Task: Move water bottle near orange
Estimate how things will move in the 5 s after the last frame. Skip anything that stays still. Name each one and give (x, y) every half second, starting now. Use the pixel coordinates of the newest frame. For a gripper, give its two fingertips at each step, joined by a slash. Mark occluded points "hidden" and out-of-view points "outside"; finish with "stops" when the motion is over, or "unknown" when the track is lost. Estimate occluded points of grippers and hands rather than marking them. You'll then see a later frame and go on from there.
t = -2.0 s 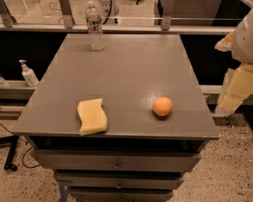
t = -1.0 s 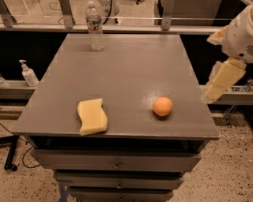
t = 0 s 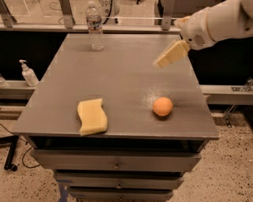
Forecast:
robot gripper: (156, 65)/(175, 23) (138, 58)/(161, 21) (133, 56)/(157, 20) (124, 51)/(149, 18) (113, 44)/(140, 15) (107, 38)/(135, 11) (102, 34)/(128, 9) (94, 31)/(117, 10) (89, 28)/(104, 12) (85, 26)/(92, 16) (88, 25)/(91, 17)

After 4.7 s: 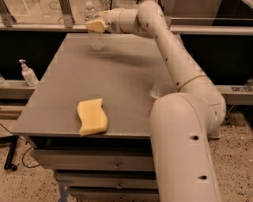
clear plastic water bottle: (94, 27) (97, 27) (100, 25) (106, 31) (106, 36) (102, 39) (98, 43) (100, 48) (104, 51) (113, 52) (126, 54)
robot gripper: (86, 25)/(89, 17) (89, 24)/(92, 17) (92, 23)/(94, 15) (98, 29)/(102, 20) (98, 33)/(102, 23) (94, 36)/(98, 26) (90, 41)/(94, 30) (91, 47)/(96, 35) (96, 50)/(100, 37) (106, 51)/(110, 38) (120, 53)/(123, 40)

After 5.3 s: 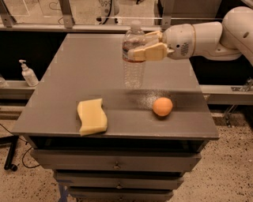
clear plastic water bottle: (134, 56) (144, 57) (148, 60) (152, 63) (157, 69) (161, 75) (160, 77) stops
robot gripper: (129, 54)/(132, 41) (139, 55)/(142, 42) (144, 58)/(146, 44) (148, 61)/(149, 47) (155, 68)/(155, 52) (160, 74)/(159, 58) (159, 77)/(159, 60) (159, 78)/(158, 60) (159, 79)/(157, 59) (164, 79)/(160, 56) (180, 78)/(170, 46)

